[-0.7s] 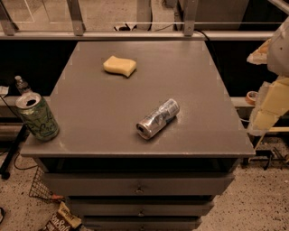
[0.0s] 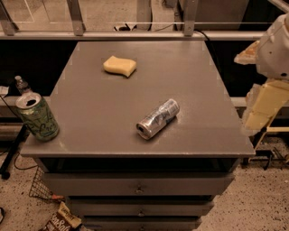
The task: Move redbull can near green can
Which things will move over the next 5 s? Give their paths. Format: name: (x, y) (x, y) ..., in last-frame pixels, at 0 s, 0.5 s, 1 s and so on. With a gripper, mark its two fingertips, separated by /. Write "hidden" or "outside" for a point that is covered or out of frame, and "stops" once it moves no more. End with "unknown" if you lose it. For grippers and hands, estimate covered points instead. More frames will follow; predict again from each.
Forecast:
silver Red Bull can: (158, 119) (158, 119) (158, 119) (158, 119) (158, 119) (156, 116) (157, 107) (154, 98) (136, 95) (109, 94) (86, 99)
robot gripper with yellow fingers: (235, 60)/(247, 133) (192, 62)/(215, 129) (149, 64)/(182, 125) (146, 78)/(176, 128) (144, 92)/(170, 132) (150, 102)/(164, 126) (153, 96)/(163, 118) (150, 87)/(161, 109) (131, 84)/(143, 106) (103, 83)/(118, 104) (79, 87)/(96, 107)

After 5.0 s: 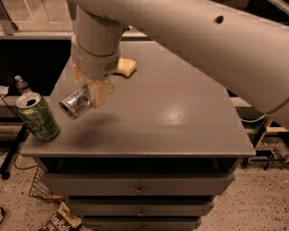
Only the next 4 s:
silver Red Bull can: (86, 99) (76, 105) (65, 111) (64, 114) (64, 115) (63, 115) (71, 118) (78, 120) (76, 118)
robot gripper with yellow fingers: (79, 87)/(96, 107) (68, 92)/(87, 112) (57, 98)/(77, 118) (56, 102)/(76, 122) (56, 103)/(75, 123) (54, 103)/(74, 124) (45, 95)/(84, 128) (41, 84)/(97, 130) (53, 75)/(107, 123)

